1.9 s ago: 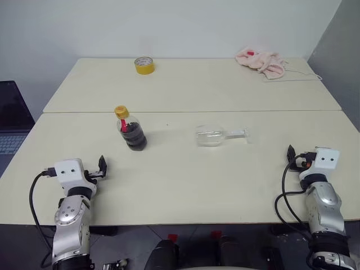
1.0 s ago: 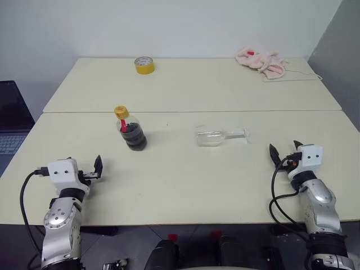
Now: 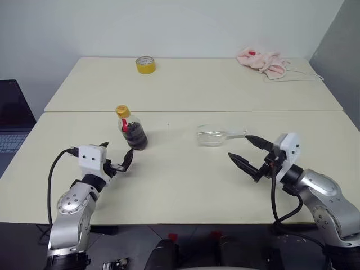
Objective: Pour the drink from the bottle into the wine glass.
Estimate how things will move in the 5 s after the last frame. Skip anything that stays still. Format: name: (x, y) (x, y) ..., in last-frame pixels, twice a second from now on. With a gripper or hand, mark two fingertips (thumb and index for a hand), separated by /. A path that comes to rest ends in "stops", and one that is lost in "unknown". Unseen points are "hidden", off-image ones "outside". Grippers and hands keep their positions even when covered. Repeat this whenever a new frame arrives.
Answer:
bottle of dark drink: (133, 130) (133, 130) (133, 130) (133, 130) (138, 128) (160, 126) (161, 133) (162, 137) (161, 137) stops
yellow bottle cap: (123, 110) (123, 110) (123, 110) (123, 110) (129, 110) (156, 108) (156, 114) (158, 118) (157, 118) (157, 119) (157, 122)
left gripper: (108, 142)/(133, 148) (116, 134)/(141, 141) (121, 129)/(146, 138) (127, 127)/(152, 133) (132, 127)/(154, 133) (153, 127)/(173, 133) (155, 133)/(175, 138) (155, 136)/(176, 142) (154, 136)/(174, 142) (153, 136)/(173, 142) (152, 136)/(170, 142)
right gripper: (228, 152)/(245, 136) (215, 157)/(229, 136) (209, 148)/(223, 126) (203, 145)/(218, 123) (202, 142)/(217, 119) (188, 122)/(206, 101) (165, 122)/(183, 102) (155, 123)/(170, 104) (153, 124)/(163, 108) (151, 125)/(156, 112) (151, 128)/(153, 115)

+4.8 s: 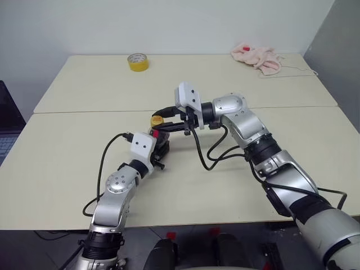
clear wine glass: hidden hidden hidden (205, 80) (204, 72) (202, 64) (202, 58) (201, 55) (201, 55) stops
right gripper: (152, 128)/(152, 115) (151, 127)/(156, 113) (149, 127)/(160, 111) (150, 128)/(164, 111) (149, 130)/(163, 113) (148, 132)/(163, 114) (151, 128)/(159, 118) (151, 130)/(153, 119) (152, 133)/(150, 120) (161, 136)/(160, 114) (157, 132)/(163, 105)

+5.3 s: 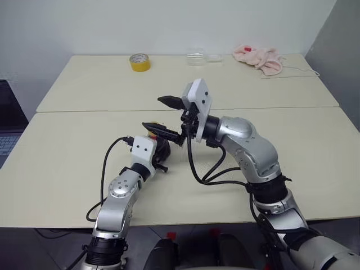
clear wine glass: (203, 57) (203, 58) (252, 132) (224, 136) hidden (220, 138) (220, 138) (220, 138) hidden (220, 138) (220, 138)
right gripper: (142, 123)/(157, 98) (145, 133)/(158, 108) (148, 133)/(162, 109) (149, 132)/(163, 108) (151, 132)/(165, 108) (172, 122)/(186, 101) (164, 128)/(178, 106) (153, 130)/(168, 108) (153, 130)/(168, 109) (177, 125)/(192, 106) (154, 129)/(169, 106)
human hand: outside (216, 55)/(219, 61) (273, 127)/(276, 136) (243, 127)/(245, 135) (339, 106)/(335, 116) outside outside outside outside outside outside

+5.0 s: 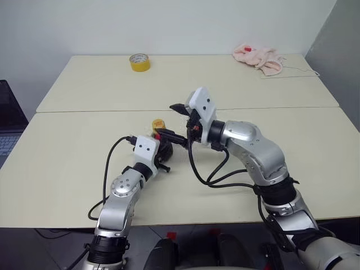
right gripper: (154, 129)/(169, 106) (154, 132)/(169, 109) (155, 130)/(170, 109) (174, 124)/(190, 105) (162, 130)/(177, 109) (152, 130)/(168, 111) (151, 126)/(158, 116) (152, 128)/(157, 118) (151, 129)/(156, 118) (150, 130)/(155, 118) (150, 134)/(160, 114)

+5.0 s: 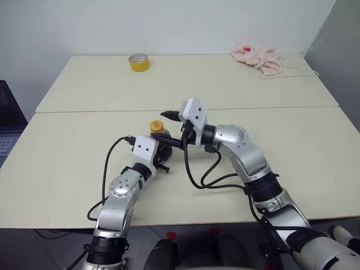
bottle of dark drink: (160, 143) (160, 143) (160, 143) (160, 143) (160, 143) (161, 142) (162, 143) (158, 141) (157, 140) (153, 137) (146, 130)
yellow bottle cap: (157, 127) (157, 126) (157, 125) (157, 125) (157, 125) (159, 123) (172, 115) (247, 147) (272, 166) hidden (272, 168)
left gripper: (152, 139)/(170, 145) (152, 139)/(170, 145) (152, 138)/(171, 144) (152, 138)/(171, 144) (152, 138)/(171, 144) (152, 138)/(171, 144) (154, 139)/(172, 145) (150, 137)/(169, 142) (149, 137)/(168, 141) (144, 134)/(164, 138) (137, 126)/(157, 131)
right gripper: (150, 134)/(160, 114) (151, 133)/(161, 113) (165, 126)/(176, 108) (159, 129)/(169, 109) (150, 129)/(162, 111) (149, 126)/(155, 116) (163, 118)/(169, 107) (238, 147)/(246, 141) (263, 165)/(271, 160) (249, 158)/(259, 144) (213, 147)/(224, 126)

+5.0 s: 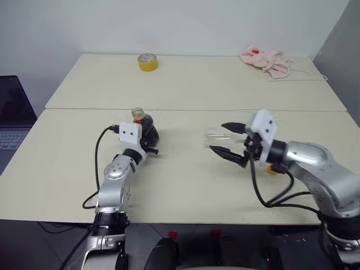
bottle of dark drink: (145, 129) (138, 119) (137, 115) (138, 114) (138, 114) (139, 114) (139, 114) (138, 114) (136, 114) stops
clear wine glass: (227, 138) (227, 138) (227, 138) (227, 138) (227, 138) (227, 138) (227, 138) (227, 138) (225, 137) (224, 137) (224, 128)
left gripper: (137, 125)/(156, 130) (130, 118)/(151, 121) (129, 114)/(150, 118) (126, 114)/(152, 118) (123, 123)/(152, 128) (121, 137)/(144, 143) (140, 133)/(158, 151) (139, 132)/(150, 160) (144, 133)/(154, 161) (148, 134)/(157, 161) (147, 135)/(158, 162)
right gripper: (209, 146)/(220, 125) (196, 147)/(208, 127) (189, 147)/(200, 126) (188, 147)/(199, 126) (189, 148)/(200, 127) (213, 156)/(224, 136) (233, 145)/(249, 127) (236, 150)/(247, 130) (234, 144)/(243, 128) (234, 138)/(240, 128) (238, 131)/(241, 124)

